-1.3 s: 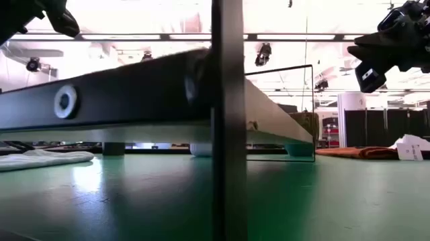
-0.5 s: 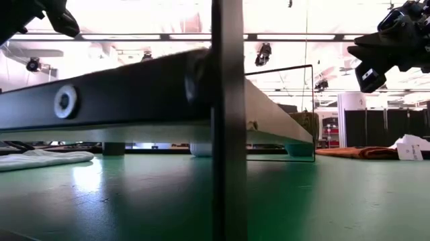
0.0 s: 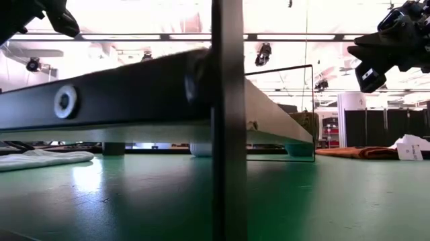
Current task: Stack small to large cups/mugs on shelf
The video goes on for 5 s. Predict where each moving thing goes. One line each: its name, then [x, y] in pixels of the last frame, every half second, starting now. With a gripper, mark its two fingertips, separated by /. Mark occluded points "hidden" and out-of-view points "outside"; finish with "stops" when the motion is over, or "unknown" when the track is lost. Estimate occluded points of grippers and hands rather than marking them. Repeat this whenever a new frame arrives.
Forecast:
pale blue-white cup: [206, 137] [206, 137] [206, 137] [206, 137] [206, 137] [206, 137] [206, 137] [206, 137] [209, 133] [212, 131] [245, 19]
robot's left gripper: outside outside outside outside outside [107, 12]/[109, 3] [115, 27]/[118, 19] [112, 34]/[115, 26] [110, 36]/[113, 28] [105, 37]/[108, 29] [105, 37]/[108, 29]
robot's right gripper: [355, 41]/[350, 47] outside outside [229, 51]/[232, 54] [222, 51]/[225, 54] [229, 79]/[236, 84] [220, 112]/[230, 118] [214, 122]/[224, 126] [219, 135]/[226, 137] [218, 101]/[218, 101] [225, 26]/[225, 26]

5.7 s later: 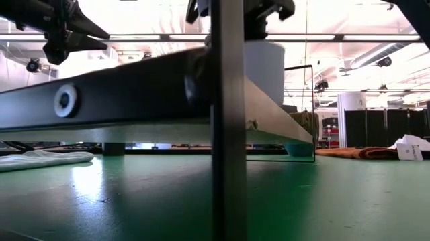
pale blue-white cup: [253, 78] [244, 89] [238, 98] stops
brown and teal glazed mug: [299, 134] [299, 134] [299, 134] [299, 134] [299, 134] [299, 134] [299, 134] [301, 133] [290, 104] [255, 19] hidden
robot's right gripper: [239, 74]/[239, 74] [233, 95]/[233, 95] [226, 84]/[222, 86] [223, 52]/[223, 54] [282, 76]/[288, 78] [296, 106]/[307, 107] [301, 121]/[313, 121] [308, 134]/[313, 134] [300, 109]/[301, 109] [269, 17]/[270, 18] outside

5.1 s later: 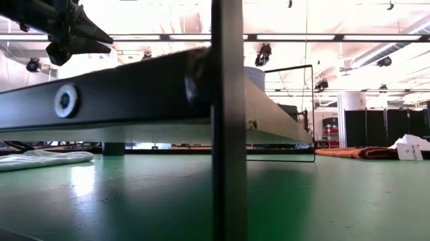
brown and teal glazed mug: hidden hidden [214, 24] [211, 33] [209, 42] [207, 52] [207, 62] [217, 59] stops
robot's left gripper: [116, 45]/[118, 38] [123, 27]/[121, 16] [127, 26]/[123, 14] [130, 29]/[125, 16] [129, 26]/[124, 12] [130, 32]/[125, 19] [130, 32]/[125, 19] [130, 32]/[125, 19] [132, 30]/[128, 17] [145, 12]/[145, 4] [124, 59]/[129, 56]
robot's right gripper: outside [276, 12]/[280, 13] [251, 54]/[254, 55] [247, 75]/[254, 77] [239, 76]/[246, 78] [239, 70]/[246, 72] [235, 66]/[252, 72] [244, 58]/[262, 66] [248, 39]/[268, 50] outside/[284, 6] [302, 4]/[318, 13]

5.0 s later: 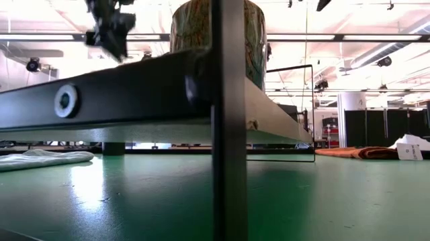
tall steel tumbler: [113, 127] [113, 127] [113, 127] [113, 127] hidden [109, 30] [118, 5] hidden [91, 0] [103, 13] [114, 21]
robot's left gripper: [124, 59]/[129, 56] [111, 92]/[116, 91] [109, 105]/[114, 105] [109, 117]/[114, 117] [109, 112]/[109, 112] [104, 25]/[104, 25] outside outside outside outside outside
robot's right gripper: [302, 4]/[318, 13] [330, 18]/[348, 26] [336, 24]/[355, 32] [335, 24]/[355, 32] [334, 23]/[353, 32] [326, 26]/[343, 34] [317, 25]/[330, 36] [355, 3]/[378, 20] outside outside outside

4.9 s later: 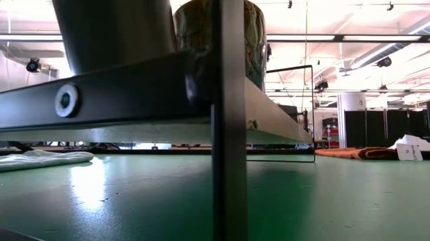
robot's left gripper: outside outside outside outside outside outside [110, 33]/[105, 24] [116, 66]/[114, 57] [116, 64]/[114, 55] [116, 62]/[114, 53] [115, 65]/[112, 57]
robot's right gripper: outside outside outside outside outside outside [331, 7]/[331, 7] [321, 52]/[321, 52] [315, 0]/[315, 0] outside [360, 9]/[360, 9]

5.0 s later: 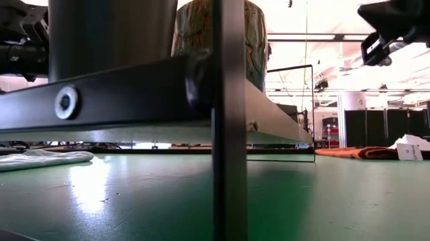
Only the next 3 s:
robot's left gripper: [115, 65]/[112, 57] [117, 74]/[115, 66] [117, 77]/[115, 70] stops
robot's right gripper: [360, 9]/[360, 9] [357, 44]/[357, 44] stops

